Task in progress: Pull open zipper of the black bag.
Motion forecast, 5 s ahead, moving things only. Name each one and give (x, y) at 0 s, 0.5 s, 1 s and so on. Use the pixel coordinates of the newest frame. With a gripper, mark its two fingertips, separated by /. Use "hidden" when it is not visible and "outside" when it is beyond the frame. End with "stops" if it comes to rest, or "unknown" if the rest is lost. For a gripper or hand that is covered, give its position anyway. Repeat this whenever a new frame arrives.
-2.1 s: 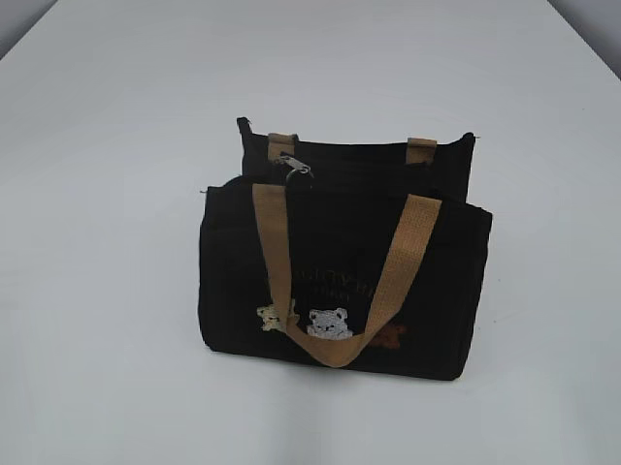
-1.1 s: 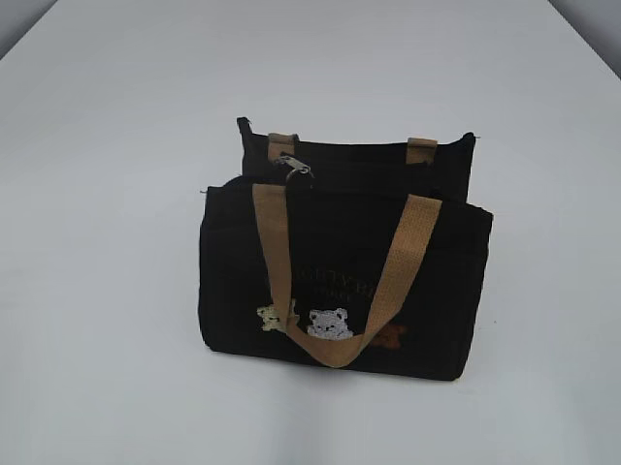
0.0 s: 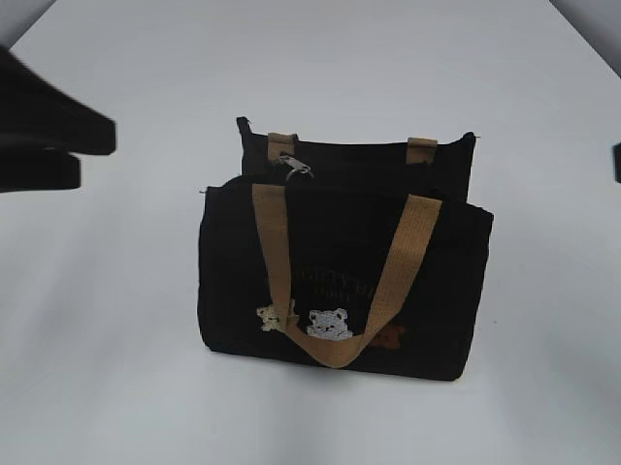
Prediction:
black bag with tan straps: (343, 256) (344, 256) (345, 255) (347, 259) (348, 259) (350, 259) (351, 260) (350, 262) (360, 262) (350, 262) (315, 262)
robot's left gripper: (81, 166)/(111, 139) (235, 156)/(267, 136) (272, 158)/(282, 152) (277, 147)/(280, 146) (277, 149)/(280, 147) (281, 148)/(283, 146) (282, 148)/(284, 146) (280, 149)/(283, 148) (284, 150)/(287, 149) (294, 149)/(296, 148) (272, 150)/(274, 149)
robot's right gripper: outside (437, 148)/(484, 109) (335, 140)/(379, 98) (303, 183)/(329, 149) (297, 189)/(318, 159) (324, 172)/(326, 168) (323, 175)/(327, 168) (321, 191)/(329, 177) (340, 181)/(341, 177) (365, 174)/(367, 170) (357, 176)/(359, 172)

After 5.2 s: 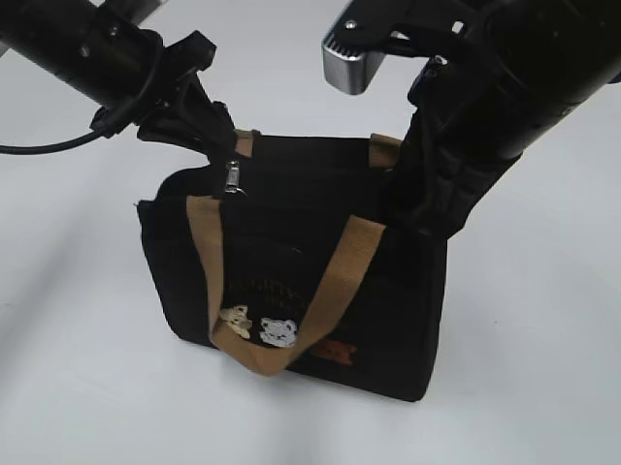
robot's right gripper: (393, 198)/(393, 198) (329, 178)/(329, 178) (263, 182)/(272, 165) (237, 196)/(247, 177) (236, 186)/(247, 167) (246, 197)/(251, 187) (251, 166)/(251, 166) (251, 152)/(253, 148) (239, 190)/(254, 168) (250, 181)/(255, 175) (274, 146)/(274, 146)

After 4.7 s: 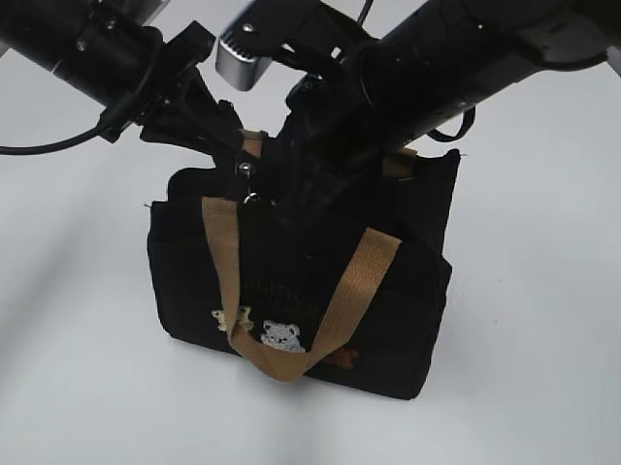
black bag with tan straps: (305, 265) (305, 266) (305, 266) (306, 266) (304, 265) (304, 264) (308, 264) (313, 264) (321, 265) (297, 265) (286, 265)
robot's left gripper: (239, 151)/(241, 150) (239, 153)/(241, 152) (239, 153)/(241, 152) (239, 156)/(241, 155) (231, 143)/(233, 142) (231, 144)/(233, 143) (230, 145)/(232, 144) (233, 144)/(235, 143) (242, 142)/(243, 141) (214, 145)/(216, 144) (216, 144)/(218, 143)
robot's right gripper: (261, 179)/(261, 179) (286, 138)/(286, 138) (243, 166)/(266, 139) (231, 165)/(257, 132) (235, 185)/(260, 153) (253, 197)/(274, 164) (261, 221)/(274, 198) (293, 210)/(293, 210) (339, 184)/(339, 184) (411, 212)/(411, 212) (288, 197)/(289, 195)

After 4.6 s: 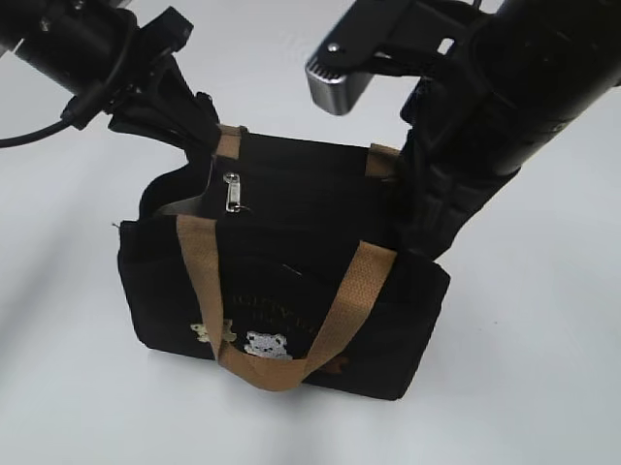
black bag with tan straps: (285, 265) (287, 265) (288, 265) (289, 265) (291, 265) (293, 265) (287, 268) (282, 269) (277, 270) (268, 269) (268, 269)
robot's left gripper: (215, 143)/(217, 142) (218, 143)/(220, 142) (220, 142)/(221, 141) (221, 141)/(223, 140) (223, 142)/(225, 141) (223, 143)/(224, 142) (218, 148)/(219, 147) (206, 152)/(208, 151) (196, 156)/(207, 151) (37, 148)/(72, 145) outside
robot's right gripper: (402, 212)/(402, 212) (270, 208)/(277, 194) (242, 192)/(256, 172) (241, 213)/(255, 192) (266, 204)/(269, 200) (302, 194)/(302, 194) (410, 191)/(410, 191) (536, 196)/(536, 196) (524, 215)/(553, 192) outside outside

